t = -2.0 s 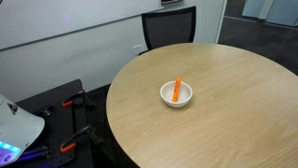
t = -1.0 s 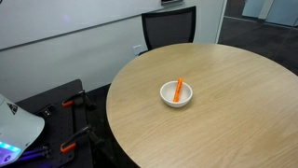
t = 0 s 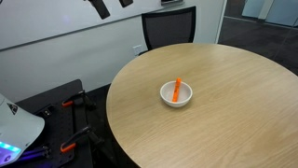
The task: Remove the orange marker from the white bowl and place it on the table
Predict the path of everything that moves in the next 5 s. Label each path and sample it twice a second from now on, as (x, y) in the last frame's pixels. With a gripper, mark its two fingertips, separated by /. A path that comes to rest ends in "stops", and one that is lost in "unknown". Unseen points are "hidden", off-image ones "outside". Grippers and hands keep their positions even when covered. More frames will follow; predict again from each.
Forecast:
gripper: (129, 4)/(108, 16) (136, 12)/(113, 22) (158, 30)/(134, 36) (163, 63)/(140, 61) (169, 74)/(146, 72) (175, 83)/(153, 79) (180, 87)/(159, 83) (181, 91)/(160, 87) (182, 90)/(161, 86) (184, 90)/(164, 87) (184, 92)/(168, 89)

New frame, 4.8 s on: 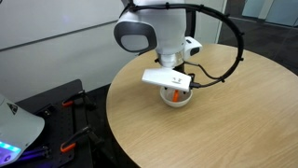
orange marker: (177, 90) (177, 90) (177, 90) (177, 89) (176, 79) (175, 70) (171, 69) (167, 68) (163, 68) (164, 75) (164, 75)
gripper: (184, 92)/(167, 89) (183, 92)/(169, 89) (180, 92)/(173, 91) (180, 91)/(175, 91) (180, 84)/(176, 83) (179, 67)/(175, 67) (169, 59)/(166, 58) (165, 59)/(162, 58) (166, 67)/(163, 65) (166, 71)/(160, 67) (170, 68)/(158, 63)

